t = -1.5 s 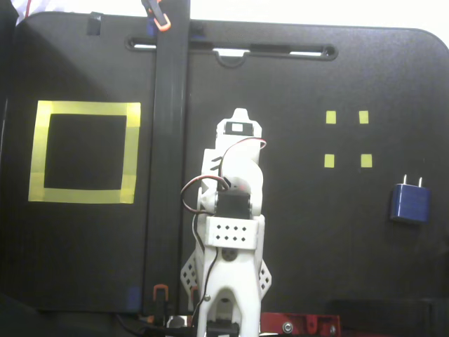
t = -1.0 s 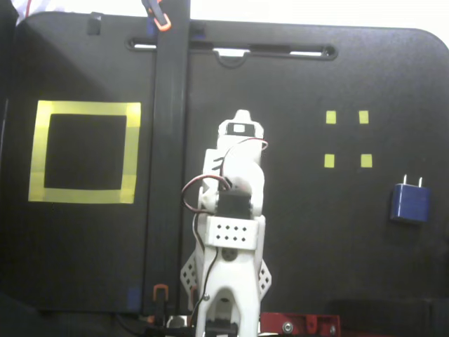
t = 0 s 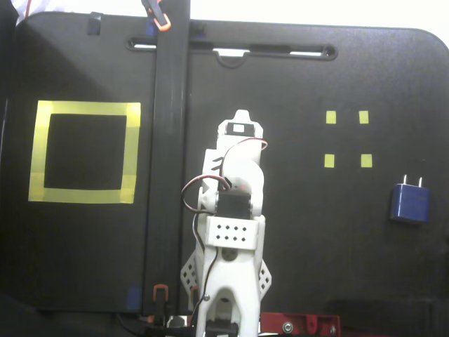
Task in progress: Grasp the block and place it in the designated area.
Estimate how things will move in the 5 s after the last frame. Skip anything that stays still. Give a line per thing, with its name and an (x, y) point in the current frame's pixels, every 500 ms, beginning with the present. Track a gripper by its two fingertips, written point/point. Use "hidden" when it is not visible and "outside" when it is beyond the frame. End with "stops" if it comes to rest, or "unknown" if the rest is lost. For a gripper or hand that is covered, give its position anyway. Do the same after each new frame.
gripper: (242, 113)/(242, 113) (242, 113)/(242, 113) (242, 113)/(242, 113) (253, 71)/(253, 71) (257, 45)/(257, 45) (329, 74)/(329, 74) (407, 150)/(407, 150) (416, 156)/(416, 156) (441, 139)/(441, 139) outside (438, 179)/(438, 179)

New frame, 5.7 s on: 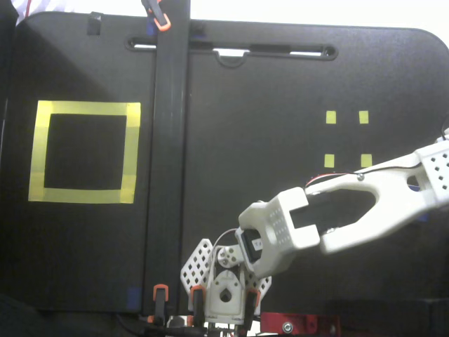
gripper: (442, 194)/(442, 194) (445, 196)/(445, 196) (447, 195)/(447, 195) outside/(442, 190) outside/(388, 184) outside/(389, 189) outside/(389, 191) (431, 208)/(370, 195) (427, 206)/(368, 195) (428, 208)/(394, 201) (426, 211)/(393, 202)

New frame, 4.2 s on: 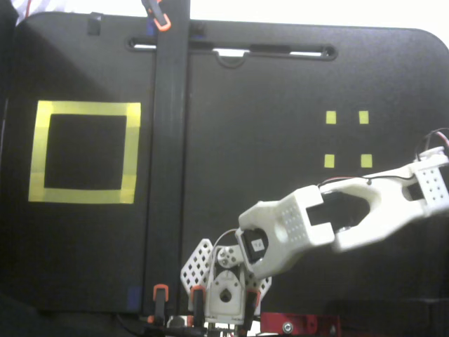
blue USB wall charger: hidden hidden hidden hidden hidden hidden hidden hidden (238, 64) (162, 67) (98, 107)
gripper: (428, 208)/(390, 200) (427, 210)/(393, 202) (426, 210)/(393, 200) (420, 193)/(387, 182) (425, 179)/(390, 169) (421, 174)/(385, 164) (397, 139)/(362, 127) (334, 88)/(301, 77) (255, 62)/(222, 53) (184, 67)/(150, 58) (125, 98)/(89, 91)

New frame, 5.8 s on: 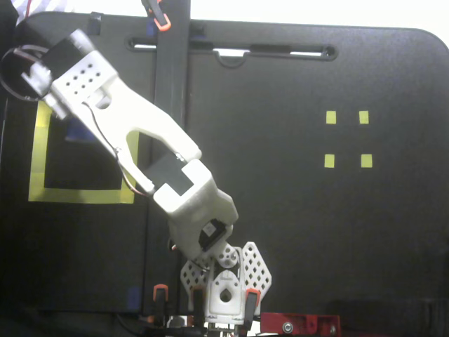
blue USB wall charger: (84, 122) (86, 135) (88, 147) stops
gripper: (108, 117)/(73, 113) (106, 133)/(73, 131) (110, 144)/(79, 142) (110, 144)/(79, 143) (109, 143)/(56, 142) (110, 141)/(52, 140) (114, 140)/(54, 141) (113, 122)/(44, 119) (114, 118)/(44, 115) (116, 117)/(102, 117) (116, 114)/(116, 114)

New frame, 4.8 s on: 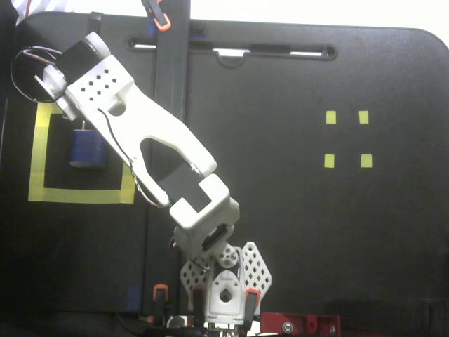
gripper: (115, 114)/(115, 114) (120, 108)/(120, 108) (115, 107)/(115, 107) (130, 98)/(130, 98) (229, 71)/(229, 71) (262, 65)/(262, 65) (250, 49)/(250, 49) (243, 56)/(243, 56) (240, 91)/(240, 91) (238, 111)/(238, 111) (238, 111)/(238, 111)

